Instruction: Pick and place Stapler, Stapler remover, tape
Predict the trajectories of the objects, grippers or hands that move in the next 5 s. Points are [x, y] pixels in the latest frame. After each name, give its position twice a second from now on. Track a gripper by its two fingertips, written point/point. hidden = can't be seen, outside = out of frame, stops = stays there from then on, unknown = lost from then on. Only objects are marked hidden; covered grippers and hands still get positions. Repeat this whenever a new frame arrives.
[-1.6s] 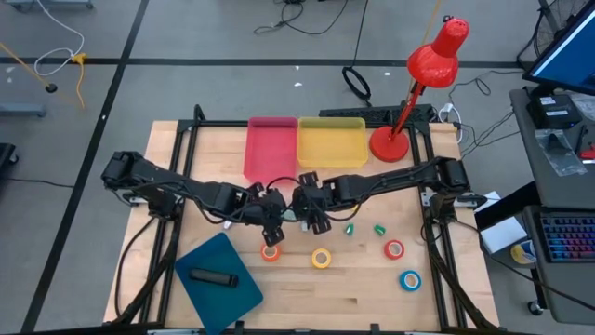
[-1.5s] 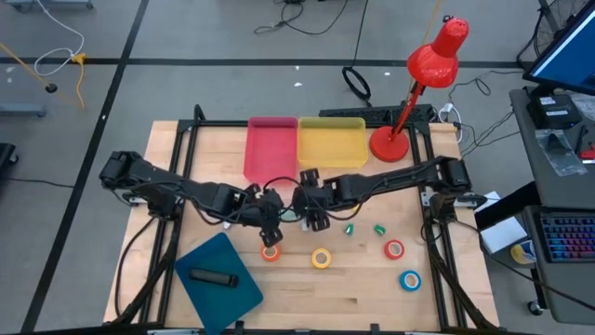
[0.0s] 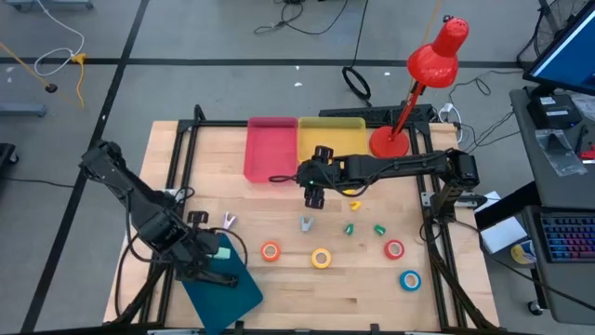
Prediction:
mint green stapler: [214, 251] [218, 255] [223, 259] stops
robot's left gripper: [206, 246]/[205, 255] [213, 252]/[211, 260] [218, 255]/[216, 263] [216, 257]/[214, 265] [208, 253]/[208, 269] [207, 266]/[211, 276] [231, 227]/[233, 234] [236, 197]/[240, 205] [237, 192]/[242, 200] stops
robot's right gripper: [305, 184]/[308, 168] [304, 187]/[307, 171] [303, 190]/[307, 174] [303, 191]/[306, 175] [303, 191]/[306, 175] [304, 191]/[306, 175] [341, 193]/[342, 177] [351, 189]/[350, 175] [346, 195]/[344, 181] stops

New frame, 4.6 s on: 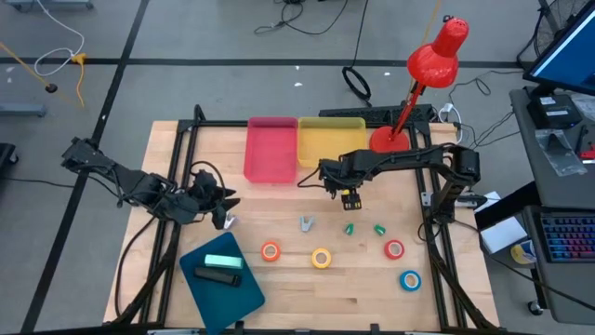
yellow staple remover: [349, 192] [349, 192] hidden hidden hidden [306, 202] [305, 208] stops
robot's left gripper: [237, 193]/[242, 200] [237, 193]/[242, 200] [238, 193]/[243, 200] [242, 193]/[246, 200] [249, 197]/[253, 204] [270, 216]/[273, 224] [294, 213]/[297, 224] [301, 207]/[303, 216] [302, 204]/[303, 214] stops
robot's right gripper: [349, 196]/[347, 179] [349, 197]/[348, 180] [349, 198]/[349, 183] [347, 194]/[347, 187] [335, 189]/[336, 186] [308, 198]/[308, 195] [303, 214]/[303, 211] stops

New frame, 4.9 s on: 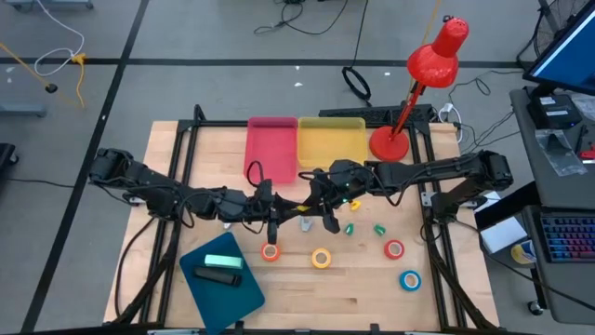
yellow staple remover: [303, 208] [303, 208] [303, 210] [268, 253] [235, 288] [218, 307] [221, 307] [227, 305] [233, 305] stops
robot's left gripper: [302, 207]/[303, 211] [302, 207]/[303, 211] [301, 209]/[302, 213] [278, 240]/[279, 243] [222, 293]/[226, 294] [219, 303]/[223, 305] [219, 303]/[224, 305] [219, 302]/[228, 305] [217, 302]/[230, 306] [266, 242]/[271, 246] [279, 220]/[283, 227]
robot's right gripper: [299, 215]/[299, 211] [301, 217]/[300, 211] [305, 223]/[303, 208] [316, 213]/[316, 198] [315, 213]/[315, 196] [313, 212]/[312, 196] [313, 212]/[313, 196] [313, 212]/[313, 196] [328, 215]/[327, 199] [352, 201]/[351, 185] [361, 204]/[356, 189]

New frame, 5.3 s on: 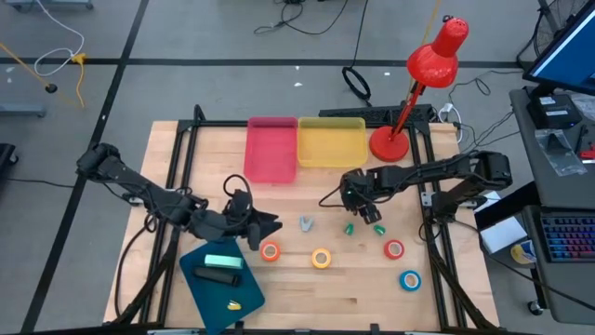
yellow staple remover: hidden hidden hidden [330, 206] [323, 209] [311, 216] stops
robot's left gripper: [279, 217]/[284, 225] [279, 216]/[284, 223] [279, 216]/[284, 223] [280, 217]/[284, 227] [296, 205]/[301, 218] [309, 209]/[313, 223] [312, 207]/[315, 221] [314, 210]/[315, 219] [314, 214]/[315, 218] [313, 215]/[314, 218] [312, 219]/[313, 222]
robot's right gripper: [356, 209]/[351, 194] [359, 212]/[354, 198] [356, 208]/[354, 201] [345, 209]/[345, 206] [316, 213]/[315, 211] [311, 220]/[311, 217] [310, 218]/[309, 215] [310, 218]/[309, 215] [311, 219]/[309, 215] [314, 224]/[310, 212] [316, 226]/[312, 212]

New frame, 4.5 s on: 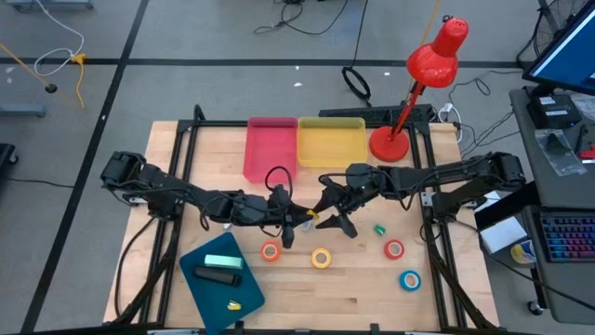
yellow staple remover: [312, 214] [311, 215] hidden hidden hidden [215, 304] [216, 304] [220, 305] stops
robot's left gripper: [313, 215]/[314, 218] [312, 219]/[313, 222] [310, 222]/[311, 225] [241, 268]/[244, 270] [216, 299]/[219, 301] [213, 300]/[216, 303] [212, 298]/[218, 304] [208, 294]/[219, 304] [238, 257]/[248, 263] [251, 224]/[260, 231] [253, 220]/[262, 227]
robot's right gripper: [314, 224]/[310, 212] [316, 226]/[312, 212] [323, 228]/[321, 214] [328, 222]/[327, 209] [326, 220]/[326, 206] [325, 219]/[325, 206] [326, 220]/[325, 206] [334, 222]/[333, 209] [367, 222]/[370, 209] [380, 226]/[386, 214] [380, 230]/[386, 218]

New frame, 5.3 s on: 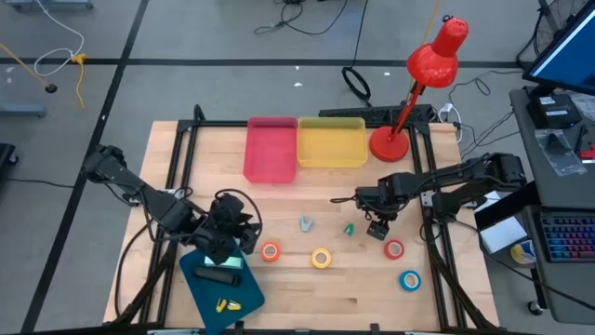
green staple remover: hidden hidden hidden hidden hidden [326, 224] [320, 218] stops
robot's left gripper: [254, 217]/[262, 225] [255, 216]/[263, 224] [255, 216]/[263, 224] [255, 216]/[263, 224] [263, 217]/[271, 226] [280, 211]/[286, 222] [306, 213]/[310, 225] [316, 209]/[320, 220] [317, 209]/[321, 220] [320, 211]/[322, 217] [321, 214]/[322, 217]
robot's right gripper: [379, 231]/[385, 220] [380, 233]/[386, 223] [376, 238]/[382, 227] [380, 238]/[385, 230] [377, 237]/[378, 235] [325, 228]/[324, 226] [314, 214]/[313, 212] [316, 219]/[315, 217] stops

